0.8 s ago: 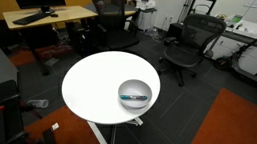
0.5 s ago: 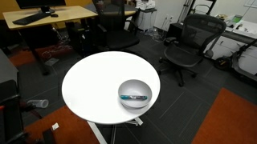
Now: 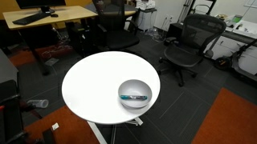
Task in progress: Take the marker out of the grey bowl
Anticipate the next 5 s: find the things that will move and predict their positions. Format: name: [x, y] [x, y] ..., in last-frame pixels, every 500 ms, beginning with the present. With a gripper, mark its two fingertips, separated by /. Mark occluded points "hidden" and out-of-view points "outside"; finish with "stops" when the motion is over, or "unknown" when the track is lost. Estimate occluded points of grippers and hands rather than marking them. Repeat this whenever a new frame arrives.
gripper: outside outside [48, 35]/[44, 22] [85, 58]/[80, 43] [105, 71]/[101, 55] [117, 80]/[115, 63] [128, 89]/[125, 73] [133, 97]/[130, 81] [138, 101]/[134, 86] [141, 105]/[138, 90] [141, 103]/[139, 96]

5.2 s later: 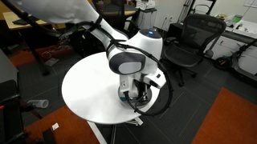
teal marker: [134, 98] [135, 96] [132, 88] [128, 77] [116, 70] [106, 71] [100, 78] [97, 86] [97, 91] [98, 93] [96, 91]
gripper: [141, 102]/[140, 98] [141, 100]/[140, 97] [143, 90]/[142, 88] [139, 79]/[138, 76] [125, 69]/[123, 67] [113, 69]/[111, 67] [109, 76]/[107, 74] [106, 84]/[104, 82] [105, 89]/[103, 88] [108, 93]/[104, 89] [112, 88]/[102, 80]

